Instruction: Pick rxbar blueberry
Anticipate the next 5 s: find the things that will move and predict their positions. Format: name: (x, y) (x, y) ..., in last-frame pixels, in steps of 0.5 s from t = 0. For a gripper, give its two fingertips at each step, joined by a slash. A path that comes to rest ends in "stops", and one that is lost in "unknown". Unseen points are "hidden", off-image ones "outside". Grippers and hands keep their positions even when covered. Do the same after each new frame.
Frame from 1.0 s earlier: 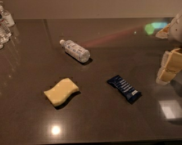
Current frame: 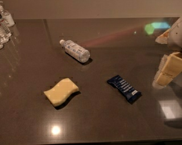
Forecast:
dark blue snack bar: (124, 88) (124, 88) (124, 88) (124, 88) (124, 88) (124, 88) (124, 88) (124, 90) (125, 93) (127, 88) (129, 82)
robot gripper: (156, 86)/(156, 40) (142, 93)/(147, 48) (127, 99)/(137, 56) (123, 102)/(134, 60) (120, 105)/(130, 65) (117, 107)/(128, 70) (117, 106)/(126, 74) (118, 99)/(122, 83) (120, 96)/(122, 87) (122, 91)/(124, 82) (124, 86)/(126, 76)

